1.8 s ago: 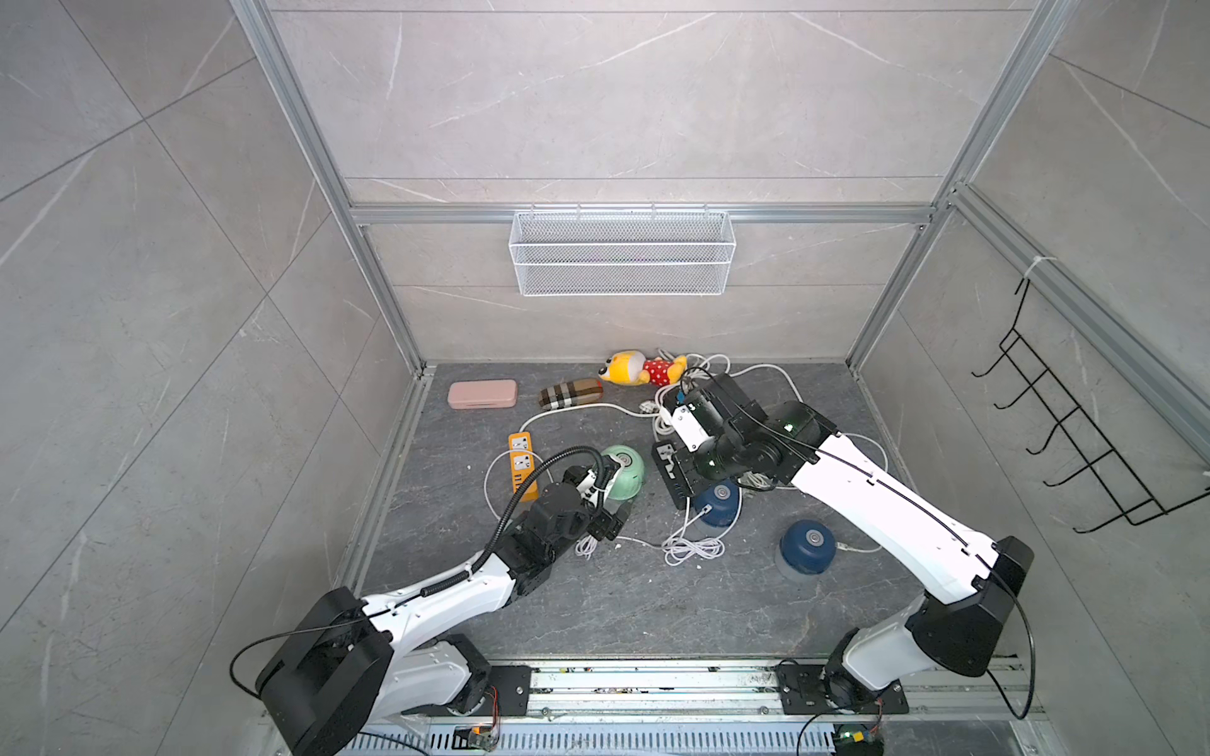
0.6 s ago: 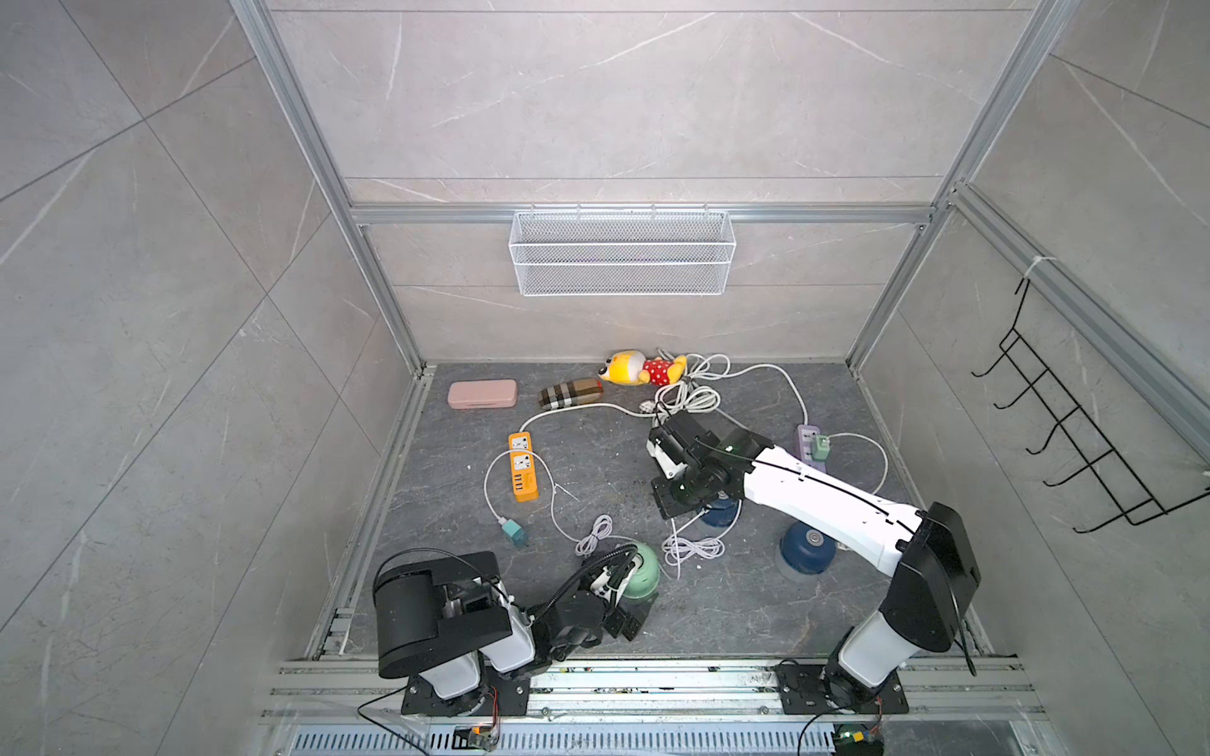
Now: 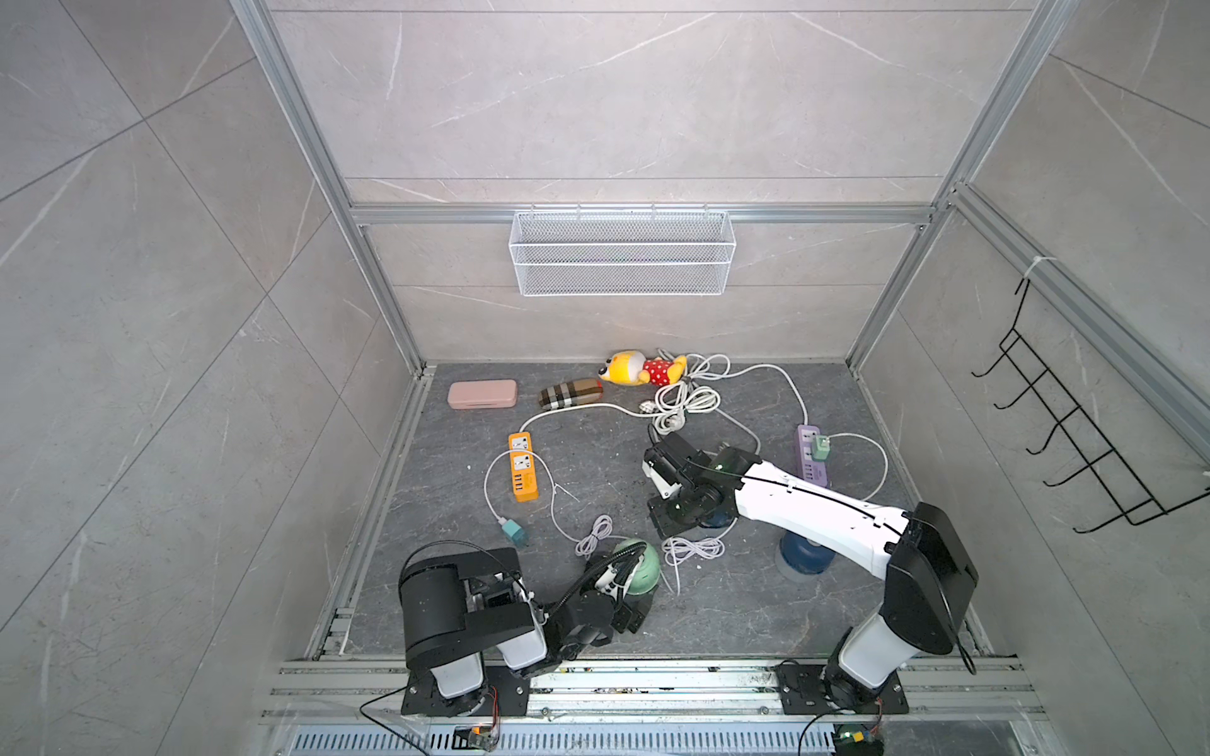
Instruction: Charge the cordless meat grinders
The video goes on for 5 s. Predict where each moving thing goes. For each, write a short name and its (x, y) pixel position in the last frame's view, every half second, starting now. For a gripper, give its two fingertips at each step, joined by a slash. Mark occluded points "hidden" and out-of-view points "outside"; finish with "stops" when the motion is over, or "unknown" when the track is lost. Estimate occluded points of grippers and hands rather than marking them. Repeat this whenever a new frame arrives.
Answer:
green meat grinder: (637, 567) (637, 546) (622, 481) (628, 476) (628, 477) (627, 479) stops
robot's left gripper: (620, 557)/(655, 586) (619, 533)/(654, 561) (604, 471)/(640, 496) (610, 470)/(644, 498) (610, 474)/(643, 502) stops

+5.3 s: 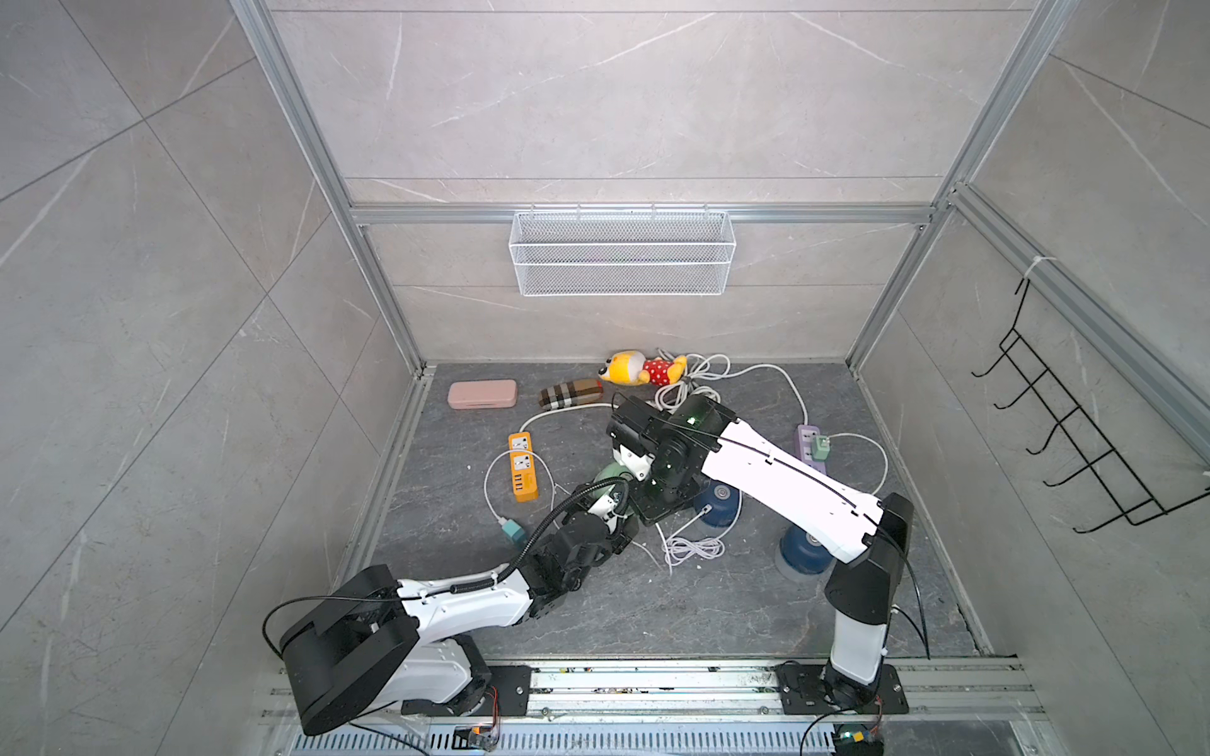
robot's left gripper: (601, 484)/(636, 511) (604, 484)/(639, 510) (614, 500)/(645, 527) (614, 491)/(647, 510) (607, 499)/(646, 523) (597, 505)/(639, 528) (563, 519)/(613, 533) (505, 514)/(550, 507) (493, 541)/(523, 528) (505, 550)/(529, 539) (510, 548)/(523, 542)
robot's right gripper: (647, 515)/(649, 513) (647, 511)/(652, 508) (647, 499)/(663, 490) (660, 497)/(676, 489) (660, 492)/(677, 483) (656, 491)/(677, 481) (652, 487)/(672, 478) (637, 488)/(654, 480) (634, 497)/(651, 489) stops

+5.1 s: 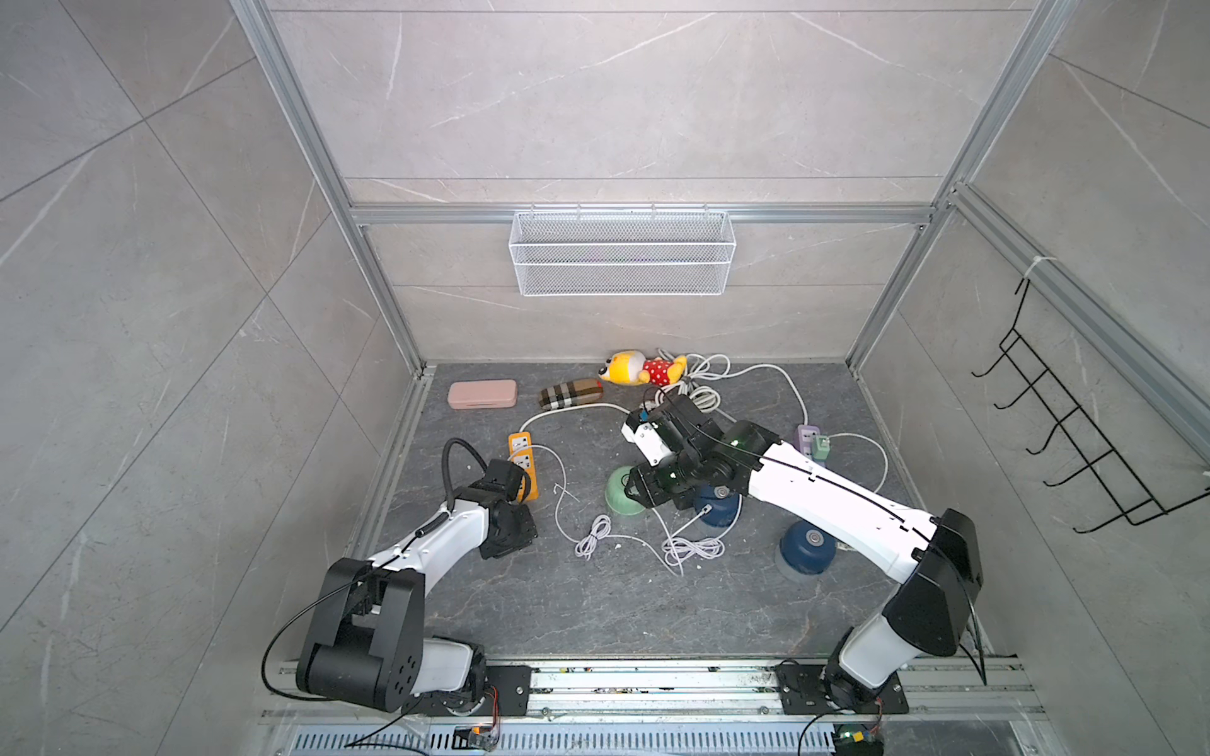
teal charger plug: hidden (575, 480) (598, 490) (622, 499) (620, 496) (619, 492) (617, 487) (616, 482) (630, 454) (624, 465) (620, 469)
orange power strip: (522, 465) (522, 465) hidden hidden hidden hidden hidden (522, 465) (522, 465) (518, 469) (535, 498)
white charging cable: (592, 529) (609, 525) stops
robot's left gripper: (513, 545)/(525, 539) (571, 493)/(583, 497) (607, 505)/(616, 515) (616, 506)/(622, 518) (616, 505)/(621, 515) (620, 504)/(624, 514) (620, 506)/(624, 516) (596, 481)/(611, 497) (509, 467)/(556, 464) (505, 489)/(531, 486) (523, 546)/(546, 541)
robot's right gripper: (626, 493)/(642, 486) (612, 473)/(630, 465) (627, 477)/(641, 466) (634, 487)/(642, 467) (624, 500)/(624, 483) (621, 501)/(622, 487) (623, 503)/(621, 494) (620, 488)/(623, 481) (630, 460)/(641, 456) (624, 471)/(635, 466) (615, 478)/(627, 472)

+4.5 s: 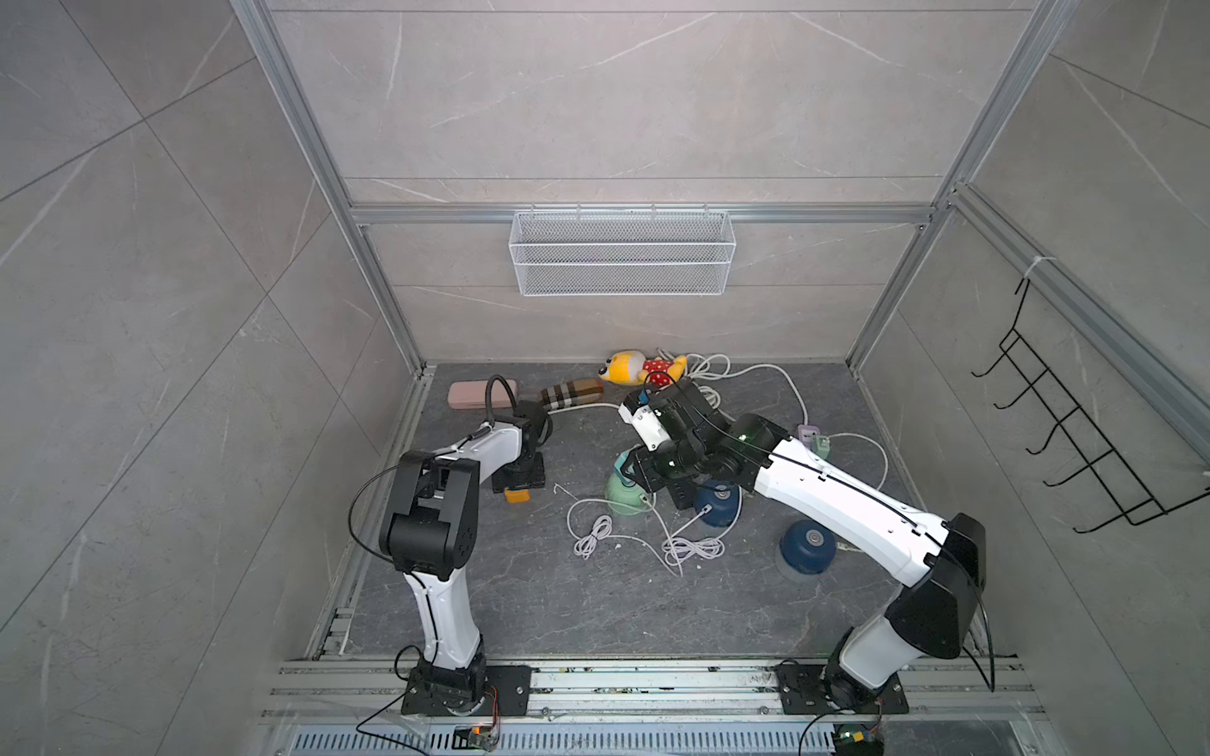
teal charger plug: (624, 465) (620, 469) (616, 473) hidden hidden hidden hidden hidden hidden hidden (560, 525)
orange power strip: (518, 469) (535, 498) (553, 527) (559, 539) stops
robot's left gripper: (505, 489)/(531, 486) (523, 546)/(546, 541) (543, 573)/(581, 558) (489, 543)/(525, 513) (486, 514)/(518, 484) (490, 515)/(520, 486) (492, 516)/(522, 487) (493, 516)/(523, 487) (497, 516)/(526, 487) (495, 514)/(526, 484) (479, 490)/(516, 460)
robot's right gripper: (624, 471)/(635, 466) (615, 478)/(626, 472) (612, 481)/(624, 475) (591, 500)/(604, 495) (560, 528)/(573, 522) (559, 524)/(572, 519) (558, 526)/(571, 521) (559, 532)/(571, 527) (555, 532)/(568, 527) (545, 531)/(571, 519) (558, 484)/(605, 461)

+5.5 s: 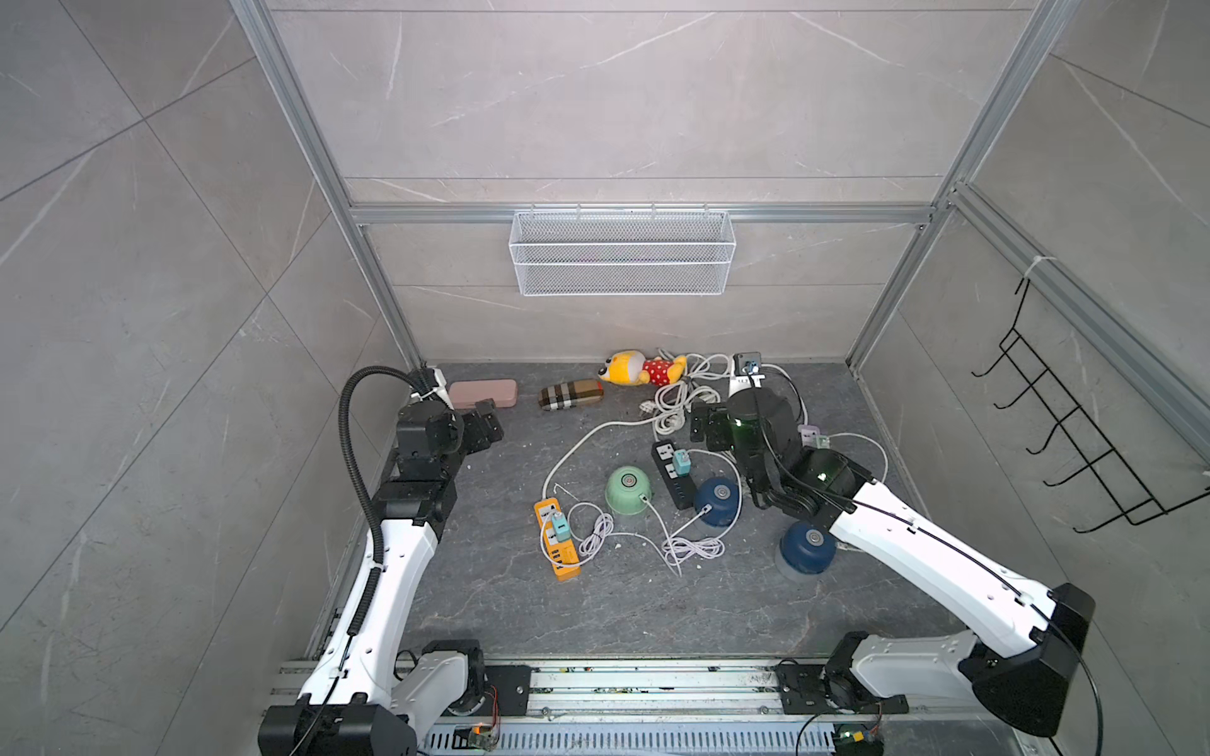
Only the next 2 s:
robot's left gripper: (444, 418)/(492, 403) (443, 442)/(493, 435) (443, 481)/(489, 472) (455, 484)/(500, 477) (457, 482)/(502, 476)
robot's right gripper: (697, 399)/(754, 395) (772, 406)/(823, 410) (756, 444)/(802, 443) (750, 469)/(795, 465) (754, 462)/(797, 458)

